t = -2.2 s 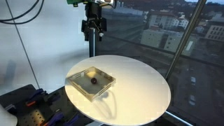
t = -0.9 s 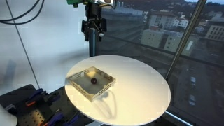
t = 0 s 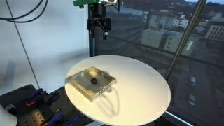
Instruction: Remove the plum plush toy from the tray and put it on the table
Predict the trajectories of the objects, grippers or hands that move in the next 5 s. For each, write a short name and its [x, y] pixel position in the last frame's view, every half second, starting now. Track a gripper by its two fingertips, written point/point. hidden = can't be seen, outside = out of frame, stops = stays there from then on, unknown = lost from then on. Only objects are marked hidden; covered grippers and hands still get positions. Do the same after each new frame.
gripper: [104, 40]/[93, 39] [105, 37]/[94, 35] [105, 37]/[95, 34] [104, 38]/[95, 35] [103, 40]/[93, 37] [102, 44]/[92, 41] [101, 48]/[92, 45] [100, 52]/[91, 48] [99, 56]/[91, 53] [99, 60]/[91, 57] [99, 60]/[91, 57]

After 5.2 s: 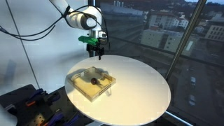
gripper: [99, 60]/[91, 57] [99, 60]/[91, 57] [100, 62]/[91, 59] [98, 66]/[90, 63] [97, 70]/[89, 67] [97, 73]/[89, 69] [97, 75]/[89, 72] [97, 78]/[89, 75] [97, 79]/[89, 76] [98, 80]/[90, 77] [98, 81]/[90, 77]

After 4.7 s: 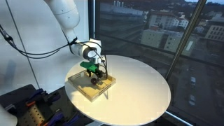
dark purple plum toy: [94, 81] [94, 81] [94, 81] [94, 81] [94, 81] [94, 79] [94, 76] [95, 74] [96, 74] [98, 74] [100, 76]
gripper: [98, 81]/[90, 77] [98, 81]/[90, 78] [98, 82]/[91, 78] [97, 82]/[92, 79] [96, 82]/[92, 79] [97, 80]/[92, 77] [97, 77]/[92, 75] [98, 75]/[93, 73] [98, 73]/[93, 71] [100, 75]/[95, 72] [103, 77]/[98, 74]

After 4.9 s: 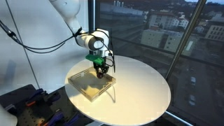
dark purple plum toy: [100, 75] [103, 78] [105, 79] [106, 80] [106, 81] [106, 81] [109, 82] [112, 83] [116, 85] [118, 88] [118, 90]
gripper: [103, 76]/[98, 74] [105, 78]/[100, 76] [108, 81]/[103, 78] [109, 82]/[104, 79] [109, 82]/[104, 79] [109, 82]/[104, 79] [111, 83]/[106, 79] [115, 84]/[110, 80] [119, 86]/[114, 82] [121, 89]/[116, 85] [121, 91]/[116, 87]

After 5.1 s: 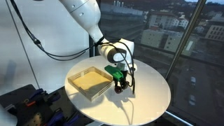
dark purple plum toy: [118, 90] [118, 92] [119, 94] [120, 96] [120, 99] [129, 112] [140, 117] [149, 112] [151, 111] [154, 111] [156, 113]
gripper: [121, 92]/[116, 87] [121, 94]/[116, 89] [122, 96]/[117, 91] [123, 97]/[118, 93] [124, 98]/[118, 92] [125, 98]/[117, 90] [125, 98]/[117, 90] [127, 95]/[119, 88] [128, 92]/[120, 85] [128, 88]/[120, 81] [124, 85]/[116, 78]

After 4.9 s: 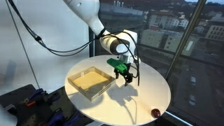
gripper: [125, 86]/[117, 79] [122, 81]/[114, 75] [120, 77]/[111, 71] [117, 73]/[108, 67] [113, 69]/[104, 64] [109, 64]/[100, 60] [105, 61]/[97, 57] [102, 59]/[94, 55] stops

